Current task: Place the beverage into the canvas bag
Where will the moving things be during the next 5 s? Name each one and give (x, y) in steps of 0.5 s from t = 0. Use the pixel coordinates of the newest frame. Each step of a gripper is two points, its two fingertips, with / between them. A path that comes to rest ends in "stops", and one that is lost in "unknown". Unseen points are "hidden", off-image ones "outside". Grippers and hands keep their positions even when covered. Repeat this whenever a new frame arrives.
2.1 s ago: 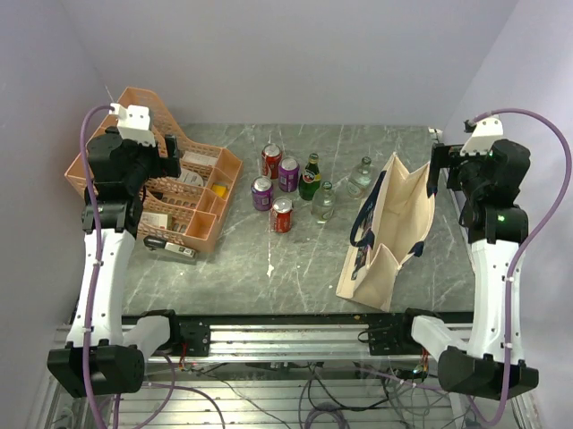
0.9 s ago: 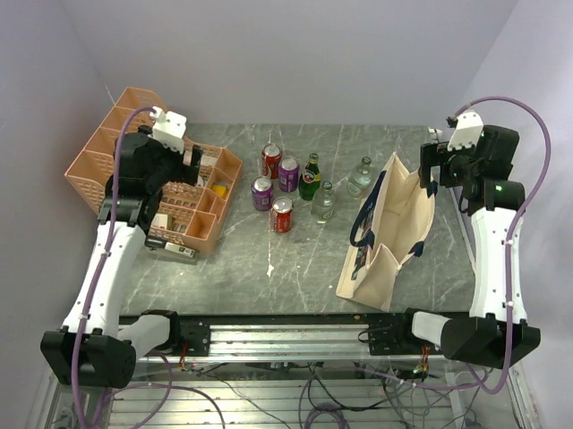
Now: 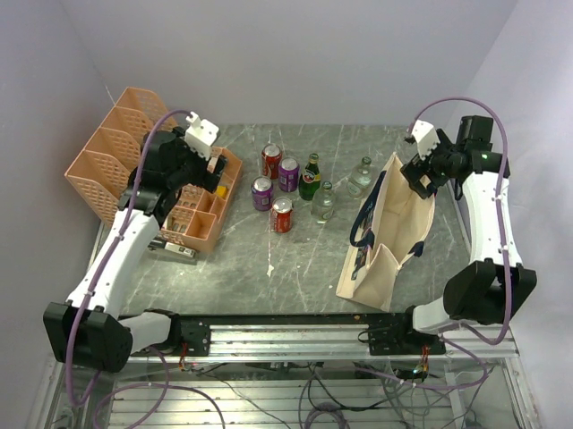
red cola can: (282, 215) (282, 215) (282, 215) (282, 215) (282, 215) (282, 215) (282, 215) (282, 213) (283, 208) (284, 202) (316, 167)
left gripper: (213, 190)/(223, 164) (227, 196)/(241, 171) (256, 208)/(273, 186) (263, 211)/(280, 189) (263, 212)/(281, 194) (262, 213)/(283, 200) (231, 193)/(245, 175) (204, 176)/(212, 152) (203, 179)/(211, 154) (202, 181)/(211, 156) (213, 184)/(223, 161)
right gripper: (424, 197)/(406, 174) (420, 186)/(404, 168) (418, 178)/(408, 164) (412, 171)/(402, 152) (396, 169)/(384, 152) (379, 169)/(364, 158) (331, 192)/(314, 180) (294, 212)/(276, 197) (294, 209)/(276, 195) (294, 206)/(276, 192) (331, 182)/(313, 164)

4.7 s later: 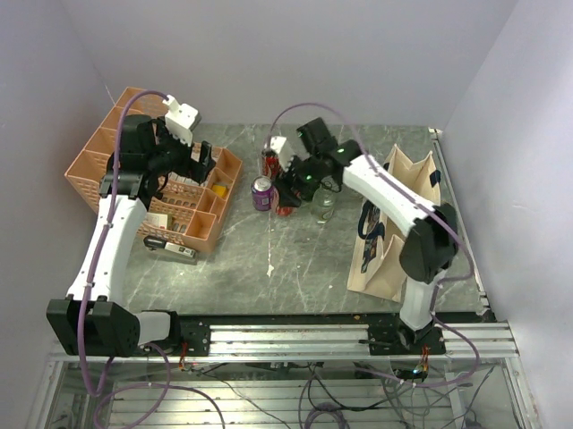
red cola can: (284, 199) (343, 152) (387, 169) (410, 193) (411, 199) (414, 200) (409, 201) (392, 205) (385, 213) (384, 216) (386, 220)
cream canvas bag: (395, 224) (395, 224) (395, 224) (395, 224) (394, 225) (392, 227) (388, 231) (381, 234) stops
left gripper: (201, 182)/(210, 157) (231, 186)/(243, 165) (291, 192)/(307, 172) (349, 207)/(367, 189) (370, 210)/(384, 199) (365, 207)/(375, 201) (360, 208)/(366, 204) (355, 211)/(360, 208) (352, 209)/(356, 206) stops
right gripper: (294, 205)/(276, 190) (359, 173)/(342, 153) (398, 191)/(382, 169) (414, 206)/(403, 186) (416, 207)/(405, 192) (417, 207)/(407, 192) (411, 208)/(401, 192) (396, 214)/(384, 198) (389, 223)/(377, 206) (388, 226)/(376, 210) (390, 230)/(378, 214)

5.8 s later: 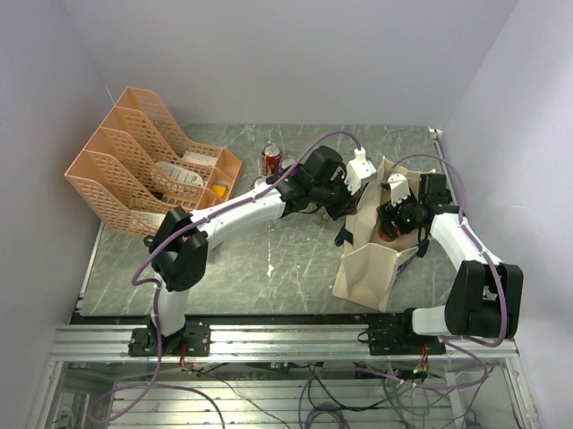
left gripper: (350, 214)/(355, 211) (350, 213)/(355, 211) (351, 213)/(355, 210) (352, 213)/(357, 210) (354, 213)/(359, 210) (355, 212)/(360, 210) (353, 213)/(362, 206) (347, 215)/(369, 197) (299, 192)/(322, 169) (280, 192)/(301, 172) (264, 194)/(283, 177)
right gripper: (393, 237)/(381, 221) (394, 238)/(381, 220) (395, 238)/(381, 220) (396, 239)/(381, 219) (398, 230)/(385, 209) (404, 207)/(395, 184) (405, 183)/(397, 161) (395, 165)/(383, 149) stops

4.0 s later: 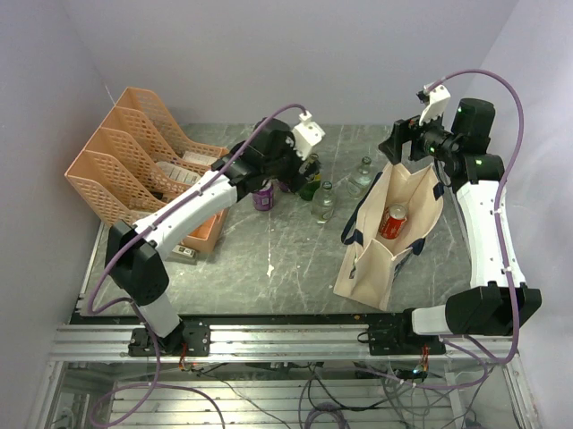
purple soda can: (262, 193) (262, 193) (262, 193) (276, 220) (283, 234) (285, 236) stops
left gripper: (295, 190)/(317, 167) (279, 192)/(300, 172) (263, 194)/(282, 177) (274, 225)/(292, 212) (279, 234)/(296, 221) (278, 225)/(296, 209) (277, 216)/(296, 196) (232, 182)/(242, 158) (198, 164)/(199, 139) (184, 163)/(183, 136) (183, 163)/(181, 135)
right gripper: (395, 164)/(381, 147) (394, 167)/(380, 150) (394, 169)/(380, 152) (393, 171)/(379, 154) (389, 173)/(374, 157) (382, 175)/(366, 159) (375, 176)/(359, 161) (344, 192)/(325, 175) (320, 213)/(298, 196) (308, 233)/(284, 220) (301, 244)/(277, 233)

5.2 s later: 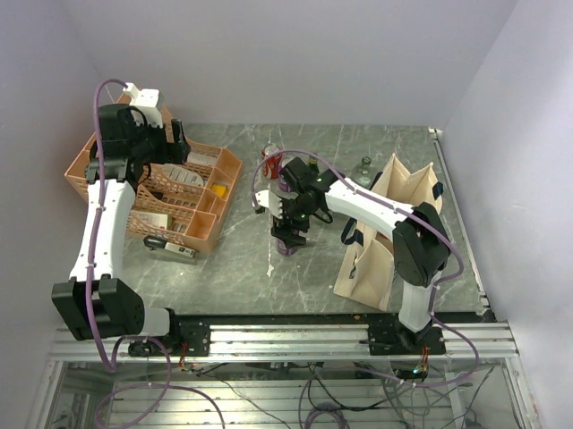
purple soda can: (287, 238) (283, 229) (317, 158) (362, 177) (382, 211) (398, 236) (405, 241) (404, 236) (392, 228) (391, 232) (391, 235)
left gripper: (183, 163)/(181, 135) (194, 166)/(196, 141) (227, 167)/(234, 146) (280, 183)/(291, 163) (327, 198)/(339, 184) (358, 209)/(368, 201) (358, 210)/(363, 208) (355, 213)/(359, 210) stops
right gripper: (298, 245)/(275, 234) (295, 234)/(271, 223) (337, 177)/(318, 161) (376, 196)/(359, 176) (392, 227)/(374, 204) (404, 249)/(386, 227) (408, 253)/(393, 232) (409, 245)/(395, 224) (398, 233)/(386, 213) (395, 242)/(381, 223) (394, 247)/(379, 228)

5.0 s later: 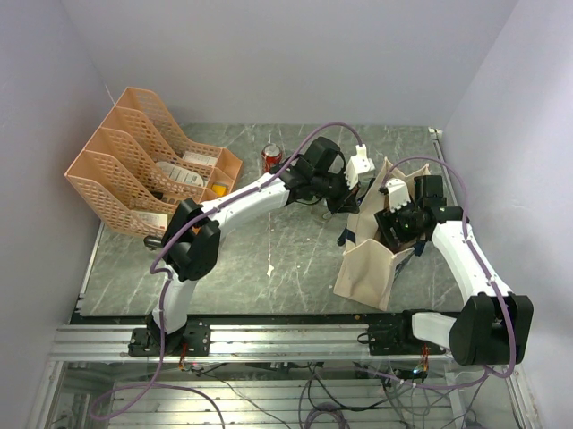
red cola can: hidden (389, 223) (389, 222) (392, 219) (393, 218) (393, 218) (395, 217) stops
left gripper: (353, 213)/(357, 210) (351, 214)/(355, 212) (350, 214)/(355, 212) (349, 215)/(354, 213) (350, 215)/(354, 212) (350, 214)/(355, 212) (352, 213)/(356, 210) (353, 211)/(358, 208) (352, 209)/(363, 198) (313, 198)/(334, 175) (265, 186)/(283, 161)
right gripper: (394, 247)/(380, 228) (397, 248)/(382, 228) (397, 248)/(381, 229) (402, 246)/(389, 227) (402, 245)/(389, 226) (400, 246)/(386, 224) (403, 234)/(391, 211) (407, 222)/(396, 198) (410, 202)/(402, 178) (377, 179)/(365, 163) (341, 184)/(328, 169)

